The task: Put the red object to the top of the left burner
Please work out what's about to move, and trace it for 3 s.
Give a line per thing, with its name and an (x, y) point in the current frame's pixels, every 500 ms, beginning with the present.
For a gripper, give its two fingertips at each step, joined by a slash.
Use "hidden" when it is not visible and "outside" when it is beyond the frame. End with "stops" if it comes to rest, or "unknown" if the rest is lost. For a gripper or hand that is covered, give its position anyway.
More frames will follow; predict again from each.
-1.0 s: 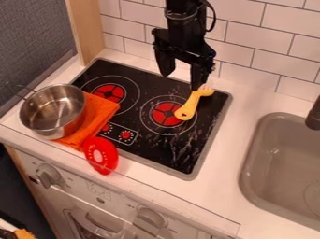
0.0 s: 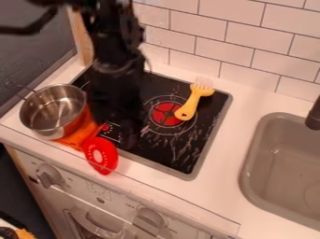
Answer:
red toy tomato half: (101, 155) (97, 153) (93, 151) (94, 149) (115, 125) (132, 77) (130, 76)
black gripper: (98, 129)/(127, 149) (93, 134)/(122, 153) (89, 139)/(116, 157) (89, 144)/(116, 160) (108, 121)/(137, 134) (123, 73)/(152, 85) (121, 72)/(148, 82)

